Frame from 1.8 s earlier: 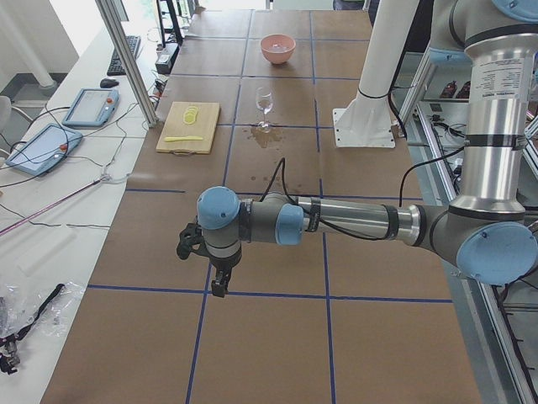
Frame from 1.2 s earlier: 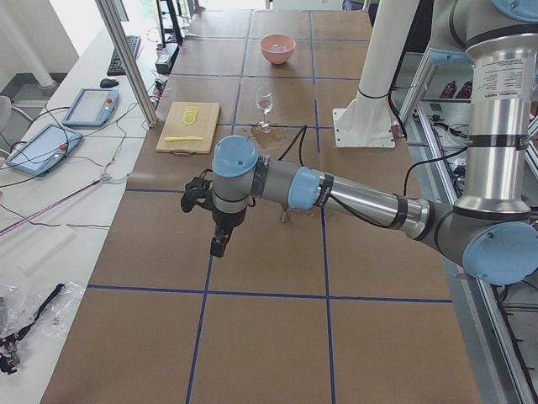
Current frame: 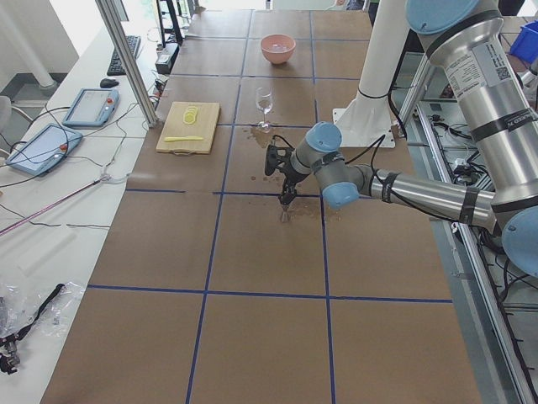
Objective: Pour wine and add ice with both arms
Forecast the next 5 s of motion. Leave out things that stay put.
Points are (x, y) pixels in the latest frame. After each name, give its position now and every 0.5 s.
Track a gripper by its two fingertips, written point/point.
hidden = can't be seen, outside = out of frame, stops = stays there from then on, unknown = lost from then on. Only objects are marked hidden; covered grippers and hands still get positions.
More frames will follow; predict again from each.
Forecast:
robot's left gripper: (281, 197)/(283, 173) (289, 200)/(290, 177) (296, 205)/(294, 183) (296, 208)/(293, 186) (302, 209)/(298, 189) (297, 215)/(293, 195) (294, 218)/(291, 199) (291, 223)/(288, 204) (285, 223)/(282, 204) (280, 223)/(276, 205) (279, 222)/(275, 206)

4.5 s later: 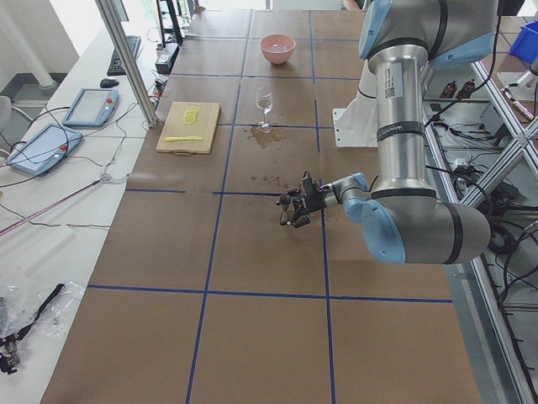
steel jigger: (285, 208) (285, 208) (285, 208) (285, 208) (285, 208) (285, 208) (285, 208) (285, 208) (283, 204) (279, 197) (275, 178)
robot's left gripper: (280, 223)/(276, 205) (279, 222)/(275, 206) (276, 218)/(274, 206) (276, 218)/(274, 208) (276, 217)/(274, 208) (276, 217)/(275, 208) (277, 217)/(276, 209) (277, 216)/(276, 210) (276, 213)/(275, 209) (270, 207)/(269, 202) (266, 186)/(265, 182)

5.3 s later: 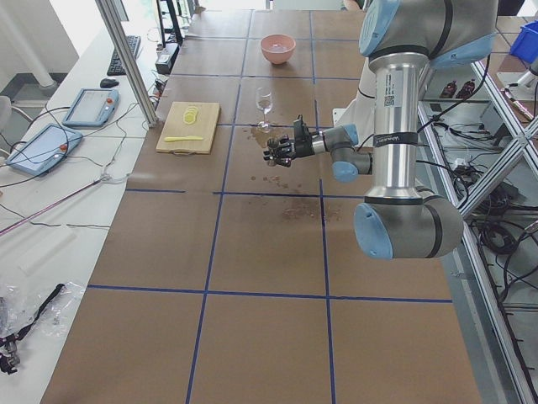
steel jigger: (272, 152) (272, 138) (272, 123) (272, 109) (270, 106) (267, 104) (264, 101) (262, 98) (261, 96) stops
robot's left gripper: (264, 161)/(264, 156) (264, 135)/(265, 131) (266, 120)/(266, 117) (265, 115)/(266, 111) (260, 109)/(261, 107) (256, 108)/(257, 106) (255, 105)/(257, 103) (254, 103)/(255, 102) (250, 99)/(252, 99) stops

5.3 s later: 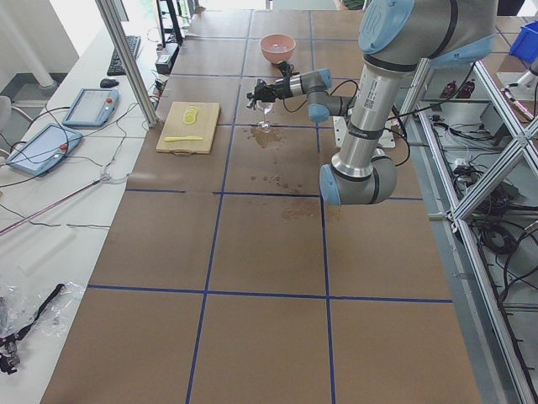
steel jigger: (256, 94) (256, 93) (255, 92) (255, 90) (255, 89) (256, 86) (257, 96) (257, 117) (258, 138) (259, 151) (261, 157)
robot's left gripper: (247, 97)/(249, 99) (246, 93)/(248, 96) (245, 91)/(247, 94) (245, 88)/(246, 92) (245, 88)/(246, 92) (246, 86)/(248, 90) (247, 85)/(248, 88) (246, 105)/(247, 108) (246, 134)/(248, 136) (249, 152)/(250, 153) (251, 159)/(254, 157)
robot's right gripper: (272, 5)/(274, 2) (272, 5)/(274, 2) (271, 4)/(273, 1) (269, 0)/outside (268, 2)/outside (266, 6)/(269, 3) (264, 10)/(267, 6) (263, 10)/(267, 6) (263, 11)/(267, 7) (263, 17)/(266, 11) (264, 27)/(266, 20)

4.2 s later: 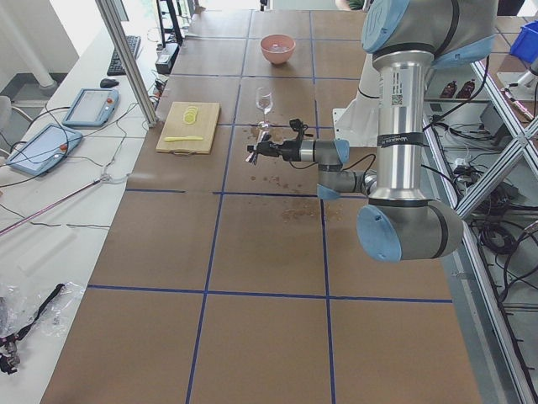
steel jigger: (258, 148) (260, 153) (262, 161) (263, 163) (264, 164) (264, 164) (265, 164) (265, 164) (266, 165) (266, 171) (268, 183)
robot's left gripper: (247, 147)/(249, 148) (250, 154)/(252, 154) (252, 164)/(254, 161) (254, 166)/(256, 162) (254, 167)/(256, 163) (255, 167)/(257, 163) (255, 166)/(257, 163) (255, 167)/(257, 163) (255, 167)/(257, 164) (256, 173)/(258, 170) (257, 193)/(259, 189)
robot's right gripper: (264, 14)/(266, 9) (264, 21)/(266, 15) (266, 35)/(268, 28) (270, 47)/(272, 40) (272, 51)/(273, 44) (274, 52)/(275, 47) (276, 53)/(277, 48) (276, 52)/(277, 49) (276, 51)/(277, 49) (277, 43)/(277, 42) (275, 37)/(275, 35)

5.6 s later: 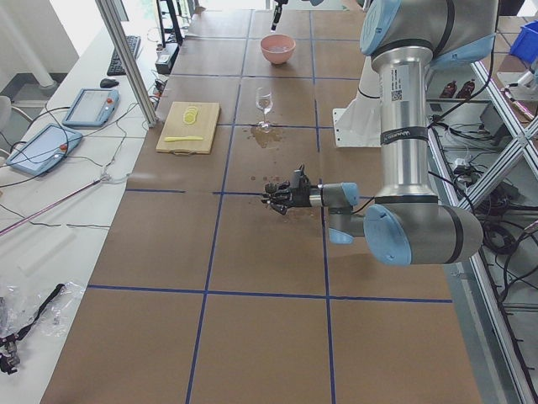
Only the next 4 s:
steel jigger: (270, 197) (270, 193) (270, 189) (270, 185) (267, 186) stops
robot's left gripper: (263, 199)/(264, 195) (263, 191)/(264, 187) (263, 188)/(264, 184) (261, 189)/(262, 186) (258, 190)/(259, 186) (258, 190)/(259, 186) (257, 193)/(259, 187) (258, 197)/(262, 183) (261, 198)/(268, 181)

